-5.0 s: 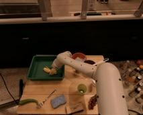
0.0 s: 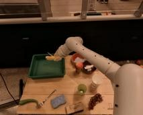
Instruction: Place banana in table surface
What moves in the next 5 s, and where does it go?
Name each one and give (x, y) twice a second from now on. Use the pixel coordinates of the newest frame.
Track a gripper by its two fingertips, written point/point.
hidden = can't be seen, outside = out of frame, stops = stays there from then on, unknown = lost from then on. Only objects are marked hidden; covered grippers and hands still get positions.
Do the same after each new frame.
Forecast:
yellow banana: (51, 58) (52, 60) (54, 62) (56, 64) (57, 66) (59, 68) (61, 71) (62, 73) (64, 75) (66, 77) (67, 79)
robot's right gripper: (55, 59)/(55, 58) (56, 60)/(56, 59) (57, 64)/(57, 59) (58, 65)/(58, 63) (61, 67)/(60, 66) (62, 70)/(62, 69) (64, 73)/(63, 71) (66, 76)/(66, 74) (67, 78)/(67, 76) (70, 80)/(69, 78) (71, 80)/(71, 78)

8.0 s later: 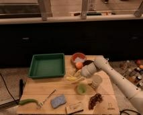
yellow banana: (72, 79) (73, 83) stops

